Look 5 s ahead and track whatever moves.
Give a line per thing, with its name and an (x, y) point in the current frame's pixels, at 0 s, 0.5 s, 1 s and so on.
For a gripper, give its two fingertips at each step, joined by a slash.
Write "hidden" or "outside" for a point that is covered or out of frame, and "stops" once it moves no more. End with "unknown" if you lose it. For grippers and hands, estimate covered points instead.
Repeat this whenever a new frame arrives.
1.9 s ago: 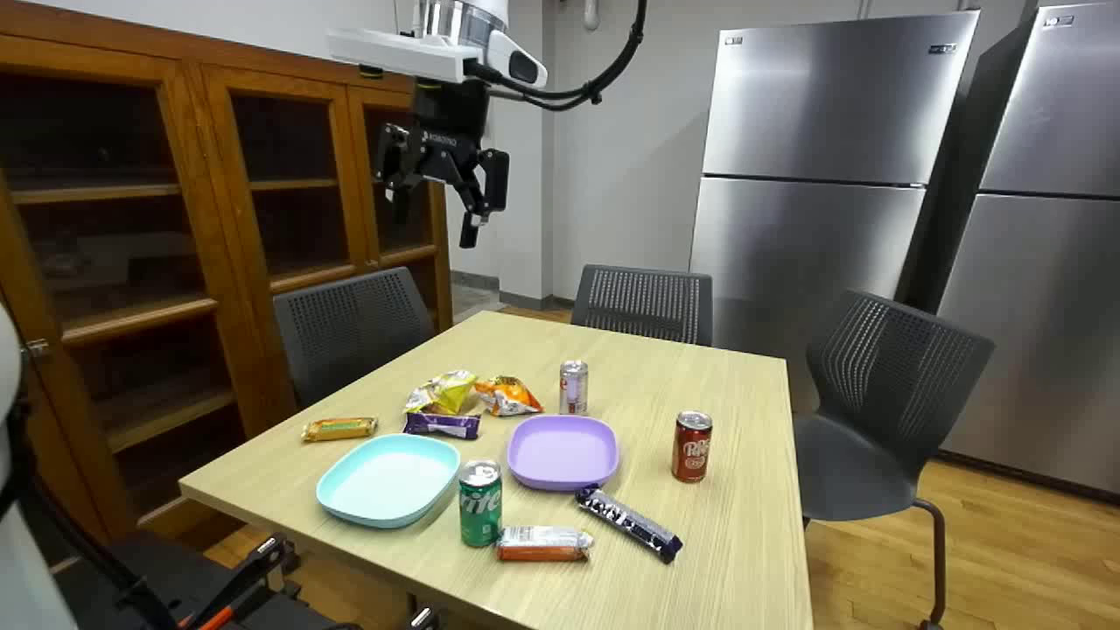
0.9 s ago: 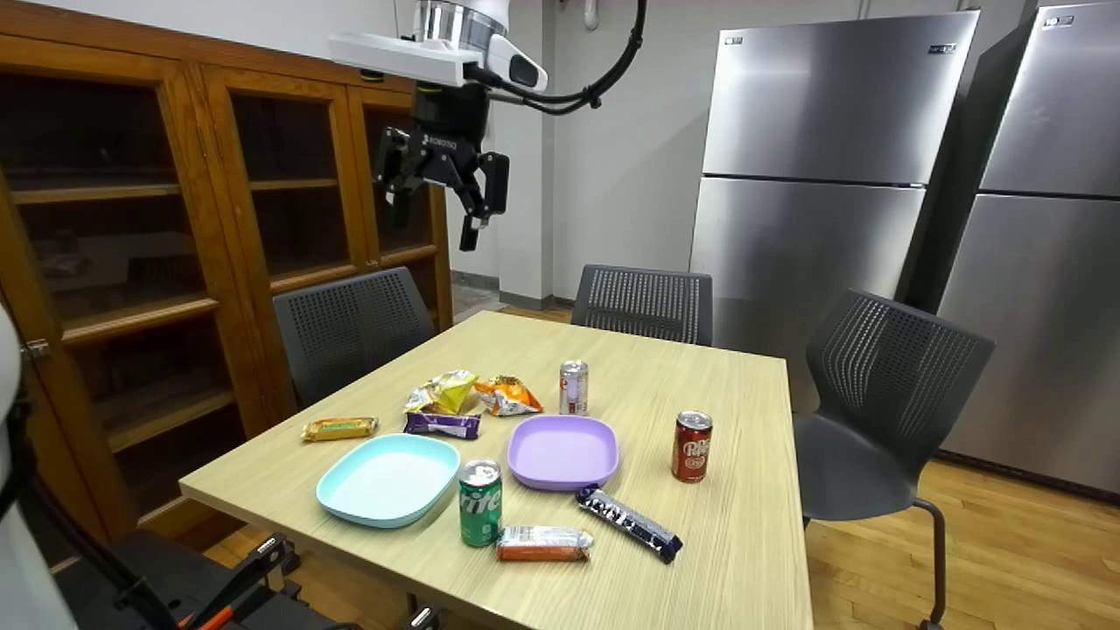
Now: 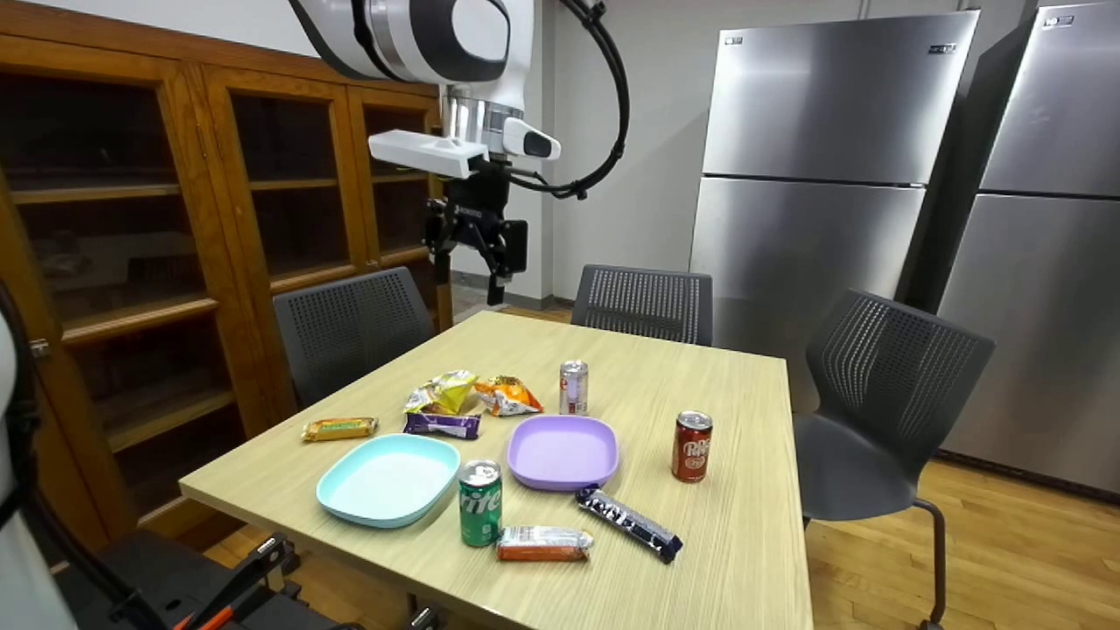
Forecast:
gripper: (496, 304)/(444, 286) (509, 333)/(462, 316) (535, 337)/(490, 323) (547, 337)/(504, 324) (547, 338)/(504, 325) (552, 362)/(513, 347) (562, 372)/(525, 358) (572, 377)/(536, 364) (581, 381)/(545, 368) (586, 380)/(552, 369) (589, 368)/(566, 361)

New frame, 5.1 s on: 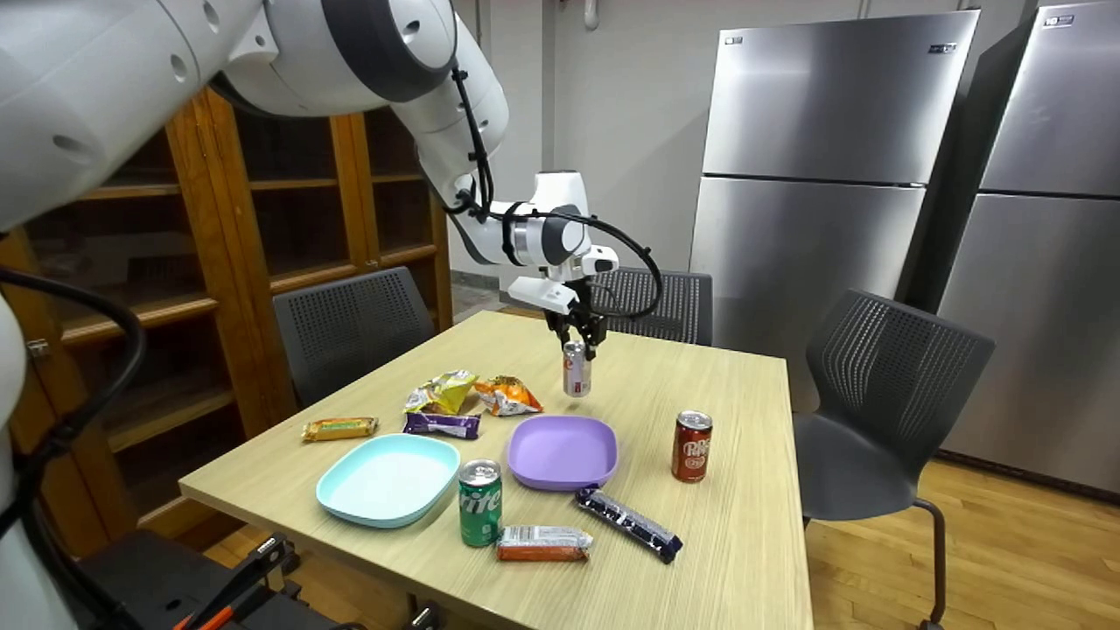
silver Diet Coke can: (576, 369) (573, 347) (562, 357) (553, 386) (548, 402) (545, 409) (545, 415) stops
gripper: (591, 359)/(568, 352) (592, 328)/(568, 321) (579, 344)/(554, 336) (569, 373)/(542, 366) (564, 389)/(535, 382) (560, 395)/(532, 389) (558, 399)/(530, 392) (567, 388)/(526, 378) (571, 363)/(529, 354) (601, 362)/(562, 349) (633, 371)/(598, 352)

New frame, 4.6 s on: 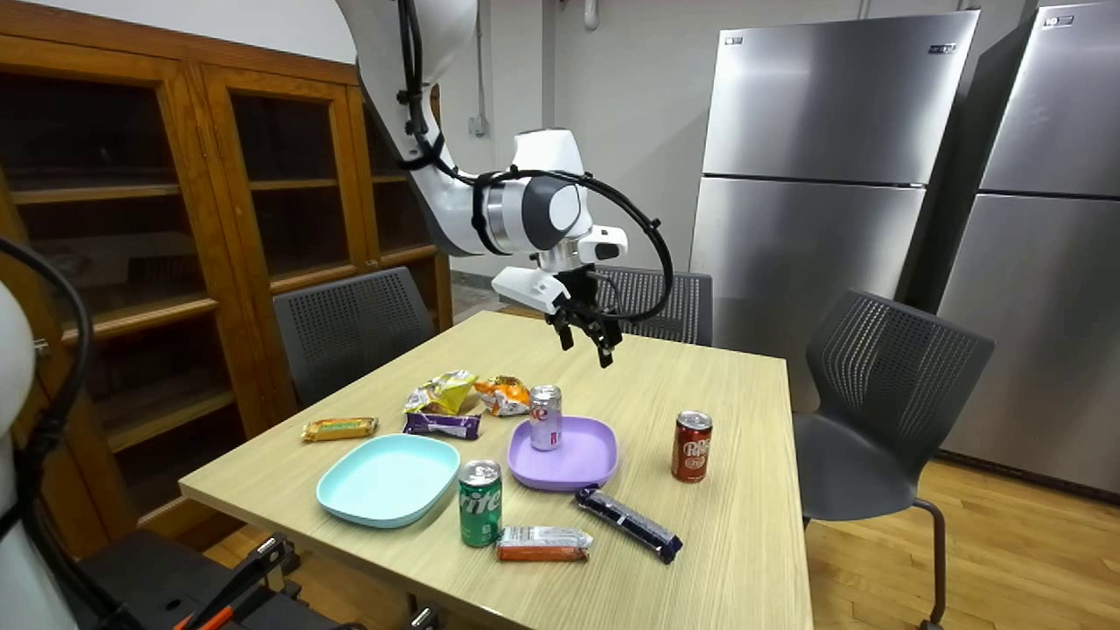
red Dr Pepper can: (691, 446) (691, 446) (691, 446) (691, 446) (691, 446) (691, 446) (687, 439) (676, 422) (665, 404) (619, 396) (588, 403)
gripper: (607, 364)/(569, 350) (641, 374)/(606, 354) (676, 394)/(643, 371) (694, 414)/(662, 392) (701, 427)/(670, 405) (708, 438)/(679, 416) (703, 442)/(683, 426) (702, 429)/(683, 414) (677, 404)/(659, 390) (629, 392)/(613, 379) (598, 399)/(584, 386)

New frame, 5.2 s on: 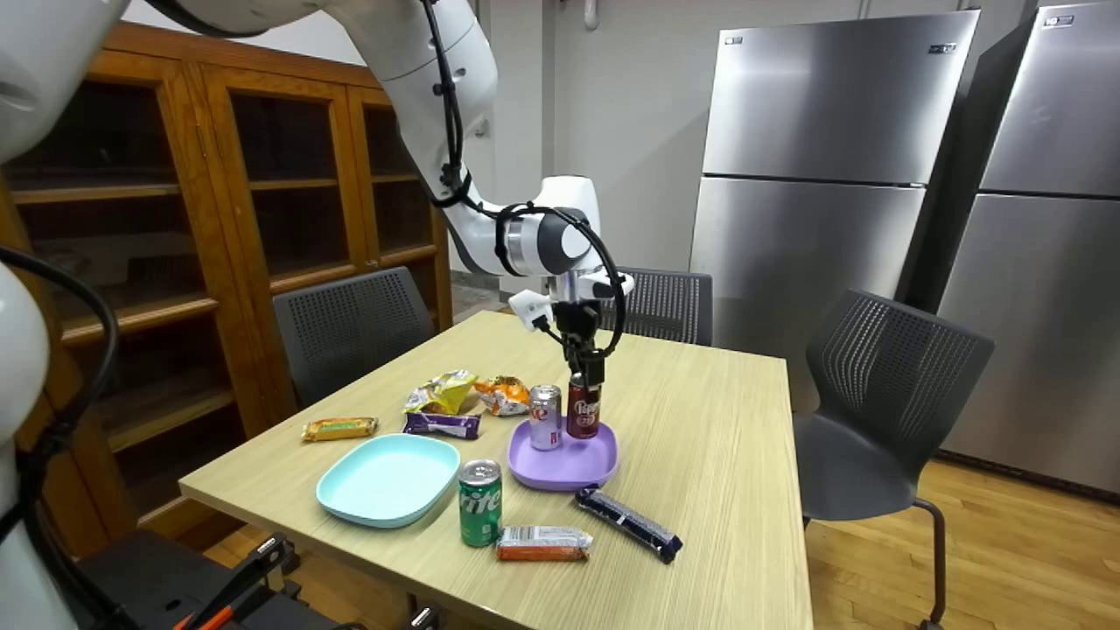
gripper: (593, 402)/(579, 389) (590, 403)/(577, 390) (590, 408)/(577, 394) (591, 413)/(578, 398) (597, 388)/(578, 369) (580, 352)/(552, 335) (565, 349)/(522, 336) (561, 357)/(513, 347) (556, 368)/(507, 357) (543, 384)/(492, 373) (533, 401)/(479, 391)

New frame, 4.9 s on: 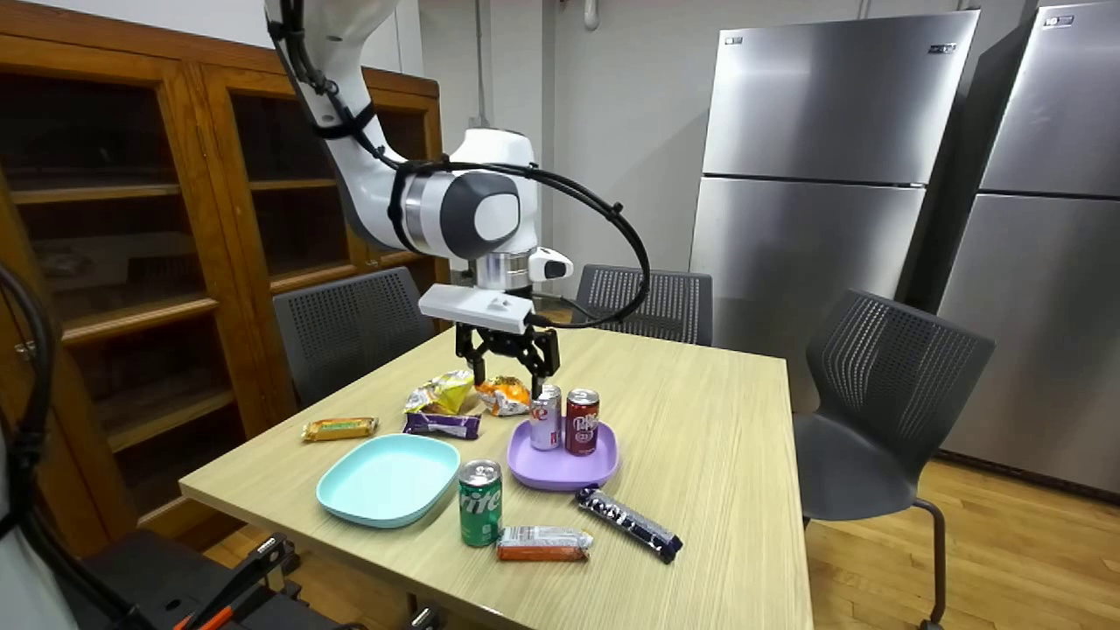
green Sprite can: (479, 504) (479, 504) (479, 504) (479, 504) (479, 504) (479, 504) (479, 494) (485, 462) (507, 429) (535, 424) (549, 430)
gripper: (536, 396)/(482, 385) (524, 423)/(468, 412) (518, 445)/(460, 434) (512, 467)/(454, 454) (509, 489)/(451, 475) (499, 499)/(455, 489) (496, 498)/(457, 489) (501, 460)/(463, 451) (523, 428)/(486, 420) (555, 422)/(520, 414) (565, 431)/(532, 422)

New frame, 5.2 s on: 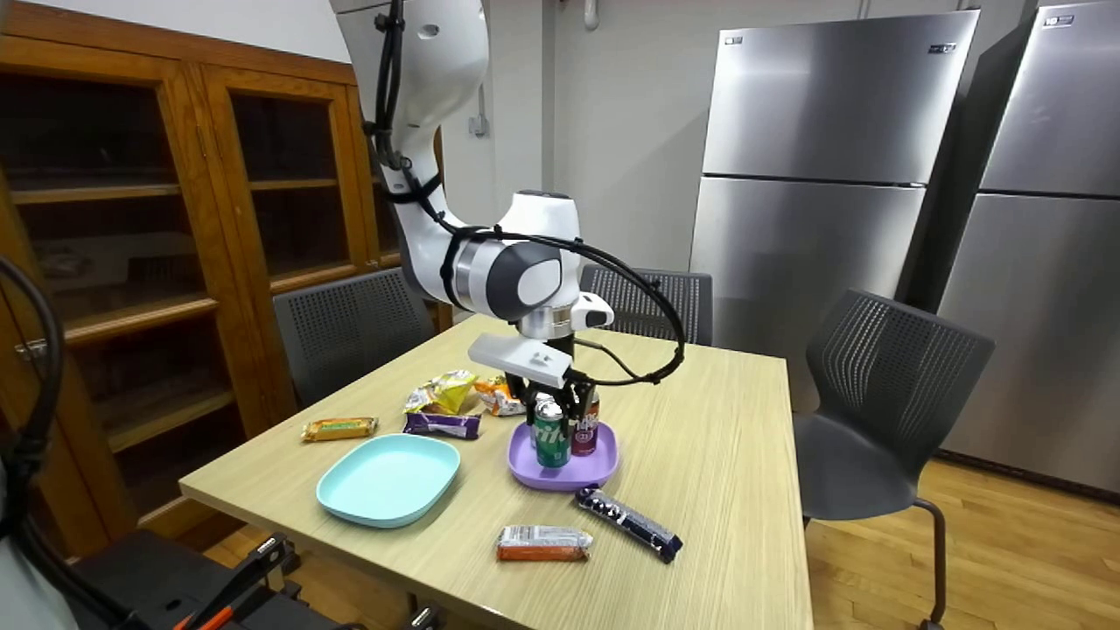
gripper: (567, 434)/(534, 425) (567, 437)/(534, 427) (576, 427)/(527, 413) (573, 396)/(522, 384) (543, 378)/(491, 367) (483, 363)/(430, 356) (417, 357)/(362, 354) (381, 363)/(325, 364) (371, 371)/(317, 371) (373, 372)/(319, 371) (368, 382)/(315, 382)

